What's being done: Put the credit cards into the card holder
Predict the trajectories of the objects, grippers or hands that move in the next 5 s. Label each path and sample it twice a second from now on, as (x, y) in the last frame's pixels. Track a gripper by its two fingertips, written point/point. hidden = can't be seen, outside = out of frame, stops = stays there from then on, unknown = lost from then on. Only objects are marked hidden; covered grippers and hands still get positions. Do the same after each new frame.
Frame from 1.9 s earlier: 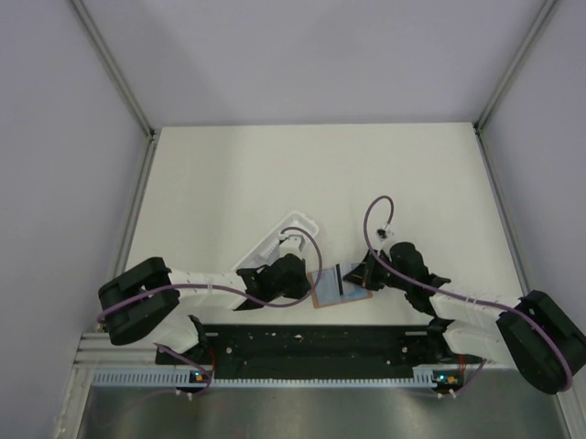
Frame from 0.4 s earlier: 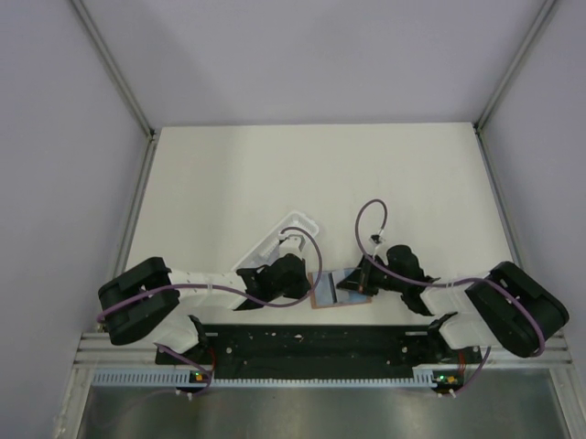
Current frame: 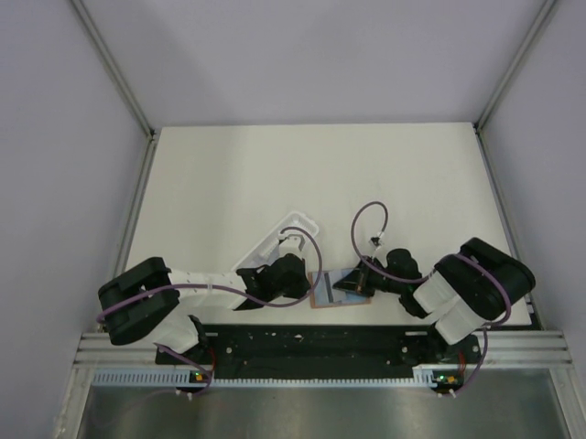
robot's right gripper: (333, 284)/(333, 284) (330, 284)/(331, 285) (328, 283)/(334, 285) (334, 284)/(342, 285) (336, 280)/(346, 281) (342, 285)/(352, 285) (338, 284)/(347, 284) (333, 286)/(341, 286) (356, 259)/(374, 260) (377, 276)/(388, 276) (373, 269)/(373, 269)

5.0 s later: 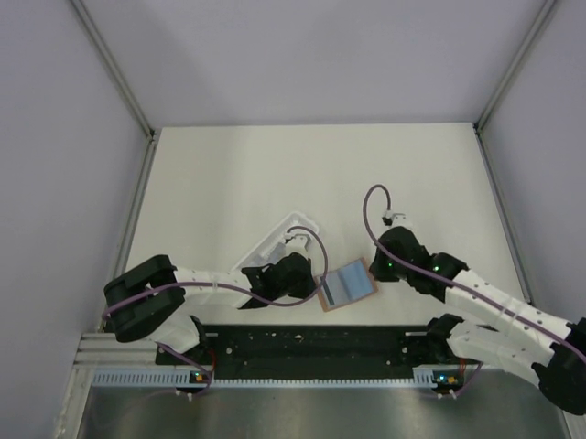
brown leather card holder: (346, 284) (339, 285) (335, 291) (335, 292) (334, 292) (335, 292) (335, 292) (334, 292) (333, 292) (351, 256) (371, 267)
robot's left gripper: (315, 285)/(315, 285) (315, 285)/(315, 285) (310, 283)/(310, 283) (300, 283)/(300, 283) (314, 276)/(314, 276) (330, 280)/(330, 280) (333, 291)/(333, 291) (325, 295)/(325, 295) (323, 296)/(323, 296) (306, 279)/(306, 279) (295, 277)/(295, 277)
robot's right gripper: (371, 269)/(371, 269) (337, 280)/(337, 280) (320, 301)/(320, 301) (311, 297)/(321, 292) (338, 285)/(339, 285) (340, 276)/(349, 274) (350, 278)/(365, 277) (341, 288)/(356, 285) (333, 292)/(343, 290) (357, 258)/(357, 258) (383, 262)/(383, 262)

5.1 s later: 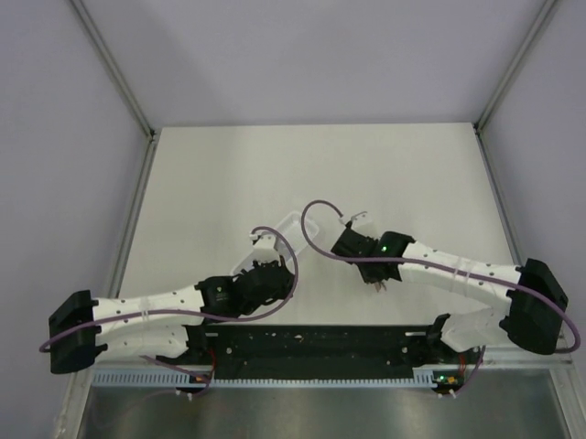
brown leather card holder: (375, 277) (347, 292) (347, 292) (347, 292) (345, 292) stops
robot's left gripper: (295, 277)/(295, 277) (292, 280)/(292, 280) (306, 277)/(306, 277) (307, 278)/(307, 278) (330, 279)/(330, 279) (343, 286)/(343, 286) (339, 290)/(339, 290) stops
robot's right gripper: (376, 269)/(377, 269) (330, 282)/(346, 273) (369, 274)/(384, 272) (366, 282)/(369, 282) (361, 281)/(361, 281) (354, 285)/(354, 285) (341, 288)/(349, 287) (348, 274)/(351, 274) (359, 284)/(361, 284) (351, 286)/(353, 285) (347, 286)/(350, 286)

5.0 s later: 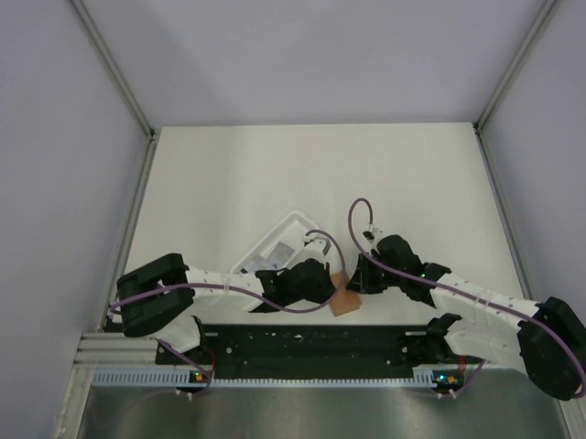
robot's right gripper: (347, 286)/(350, 286) (345, 286)/(347, 286) (345, 287)/(347, 287) (344, 286)/(347, 286) (342, 286)/(345, 286) (340, 285)/(341, 285) (339, 286)/(340, 286) (339, 287)/(340, 287) (339, 287)/(340, 287) (340, 274)/(353, 273) (358, 277)/(363, 277)

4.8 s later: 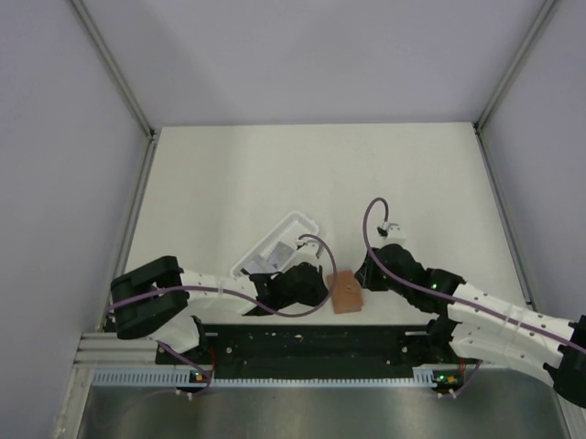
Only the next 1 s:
robot's left gripper: (328, 293)/(328, 293) (325, 293)/(325, 293) (268, 274)/(298, 275)
robot's right gripper: (356, 274)/(361, 274) (355, 278)/(368, 278) (362, 267)/(389, 270)

